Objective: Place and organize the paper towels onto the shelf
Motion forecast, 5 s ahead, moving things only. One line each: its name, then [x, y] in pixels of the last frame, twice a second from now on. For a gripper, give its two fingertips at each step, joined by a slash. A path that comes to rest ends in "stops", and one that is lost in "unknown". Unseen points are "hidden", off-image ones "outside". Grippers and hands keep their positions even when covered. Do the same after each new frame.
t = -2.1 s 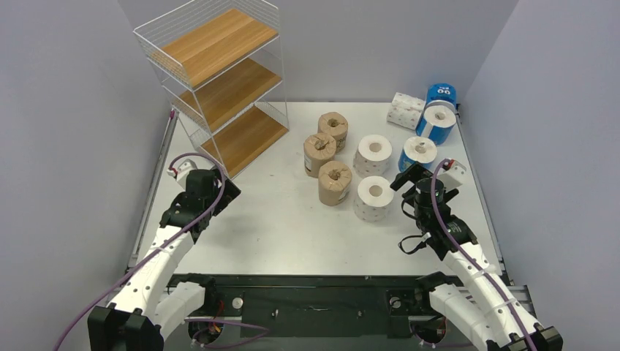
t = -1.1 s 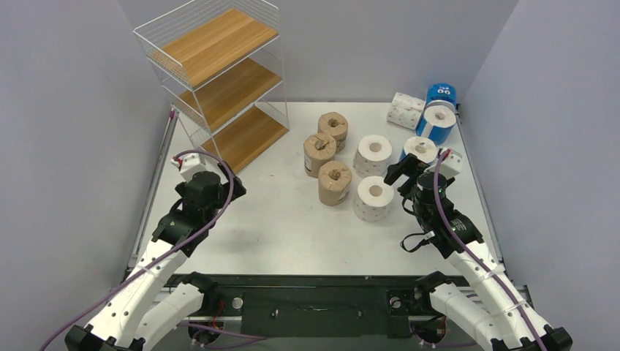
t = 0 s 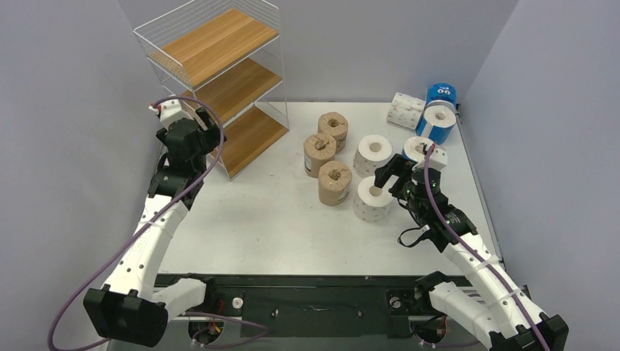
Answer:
white dotted paper roll: [373, 199] [373, 199] [373, 199] [373, 199] [373, 199] [373, 199] [373, 199] [373, 199] [373, 199] [370, 199] [341, 178]
robot's left gripper: [192, 137]/[213, 125] [189, 123]/[201, 116] [181, 121]/[194, 114] [193, 150]/[220, 135] [239, 187]/[267, 181] [245, 202]/[271, 196] [249, 208]/[274, 201] [250, 212]/[274, 205] [250, 215]/[273, 207] [246, 214]/[270, 206] [226, 205]/[250, 194]
robot's right gripper: [376, 169]/[398, 179] [376, 169]/[399, 178] [376, 169]/[399, 178] [373, 171]/[396, 180] [380, 174]/[405, 185] [383, 176]/[406, 187] [379, 186]/[399, 194] [376, 190]/[394, 196] [378, 193]/[389, 197] [381, 196]/[389, 199] [350, 169]/[359, 169]

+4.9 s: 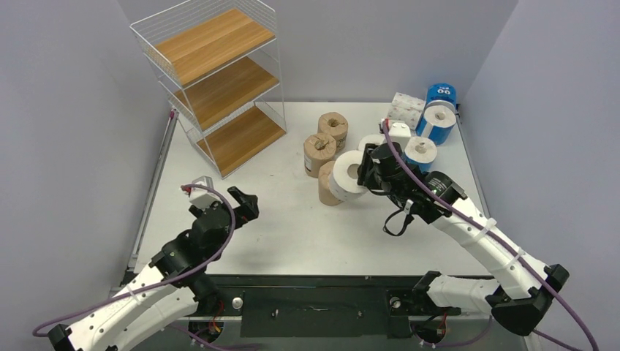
white dotted paper roll: [349, 175] [301, 193] [289, 204] [293, 202] [293, 202] [294, 202] [294, 202] [293, 202] [291, 202] [279, 193] [262, 177]
robot's left gripper: [230, 207]/[254, 196] [206, 199]/[229, 186] [227, 197]/[254, 191] [241, 198]/[268, 194] [248, 200]/[275, 196] [258, 201]/[283, 191] [265, 203]/[290, 193] [267, 203]/[286, 196] [273, 199]/[284, 195] [267, 195]/[271, 193] [243, 176]/[247, 172]
robot's right gripper: [358, 170]/[367, 171] [302, 189]/[310, 188] [292, 193]/[301, 192] [289, 193]/[306, 191] [320, 177]/[339, 179] [331, 184]/[350, 186] stops

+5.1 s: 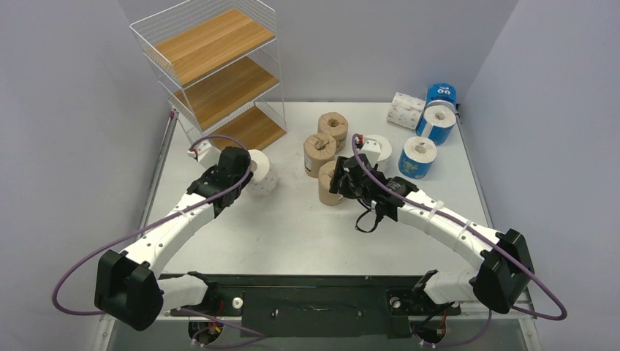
white dotted paper roll: [258, 173] [246, 156] [240, 149] [239, 141] [238, 136] stops
robot's left gripper: [241, 175]/[245, 171] [233, 159]/[235, 155] [227, 153]/[229, 149] [230, 146]/[231, 141] [229, 141]/[230, 136] [227, 144]/[232, 126] [229, 154]/[238, 131] [198, 174]/[211, 150] [195, 200]/[211, 176] [194, 210]/[211, 187] [196, 212]/[213, 188]
robot's right gripper: [331, 182]/[347, 185] [327, 179]/[342, 183] [328, 181]/[343, 185] [331, 184]/[345, 188] [339, 182]/[353, 187] [340, 181]/[354, 186] [341, 181]/[355, 185] [308, 172]/[323, 173] [261, 156]/[280, 157] [246, 136]/[260, 139] [241, 131]/[252, 136]

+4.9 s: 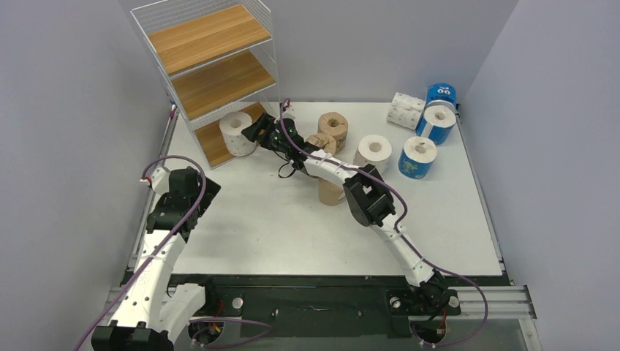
robot's left gripper: [196, 211]/[213, 188] [200, 213]/[217, 190] [205, 195]/[225, 176] [226, 170]/[251, 160] [228, 153]/[253, 146] [232, 143]/[257, 137] [240, 148]/[264, 143] [232, 155]/[254, 144] [228, 140]/[250, 129] [231, 137]/[252, 124] [242, 148]/[265, 138]
robot's right gripper: [242, 131]/[252, 136] [233, 129]/[242, 134] [267, 135]/[280, 143] [307, 157]/[320, 161] [326, 172]/[340, 174] [330, 174]/[345, 174] [336, 174]/[350, 176] [339, 176]/[354, 177] [345, 177]/[360, 178] stops

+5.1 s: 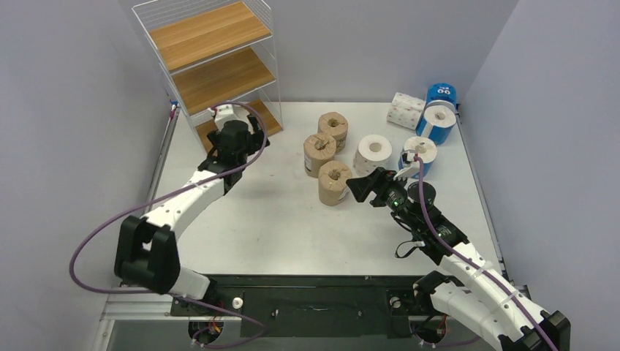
white dotted paper roll: [236, 129] [236, 129] [236, 129] [236, 129] [236, 129] [236, 129] [236, 130] [237, 138] [242, 157] [248, 175] [250, 179]
white wire shelf with wooden boards: [215, 74] [215, 74] [215, 74] [215, 74] [215, 74] [215, 74] [214, 75] [214, 83] [219, 99] [226, 114] [227, 118]
robot's left gripper: [237, 144]/[261, 133] [188, 139]/[216, 123] [175, 129]/[204, 115] [176, 111]/[194, 105] [177, 105]/[187, 101] [183, 102]/[186, 101] [183, 103]/[183, 103] [188, 115]/[188, 115] [193, 136]/[193, 136] [194, 158]/[194, 158] [196, 165]/[196, 165]
robot's right gripper: [348, 180]/[364, 181] [347, 181]/[363, 182] [348, 180]/[363, 181] [348, 181]/[363, 181] [348, 181]/[364, 182] [349, 181]/[364, 182] [349, 181]/[364, 182] [342, 174]/[357, 177] [320, 141]/[337, 144] [299, 152]/[317, 151] [272, 202]/[291, 196]

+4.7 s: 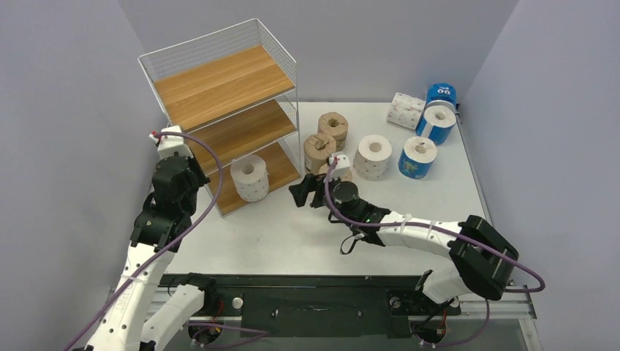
white dotted paper roll: [250, 178] [250, 180] [251, 178] [252, 171] [254, 163] [255, 161] [256, 158] [258, 154] [260, 150] stops
robot's left gripper: [196, 162]/[196, 162] [196, 166]/[196, 166] [197, 165]/[198, 165] [199, 165]/[199, 165] [199, 165]/[199, 165] [199, 164]/[199, 164] [200, 164]/[200, 164] [200, 163]/[200, 163] [201, 162]/[201, 162] [201, 164]/[221, 157] [182, 172]/[213, 160]
robot's right gripper: [290, 186]/[309, 182] [260, 207]/[279, 200] [247, 202]/[268, 196] [257, 183]/[278, 182] [264, 179]/[285, 179] [248, 188]/[271, 185] [249, 180]/[272, 177] [262, 168]/[285, 167] [263, 167]/[285, 166] [254, 186]/[278, 182] [263, 200]/[287, 193]

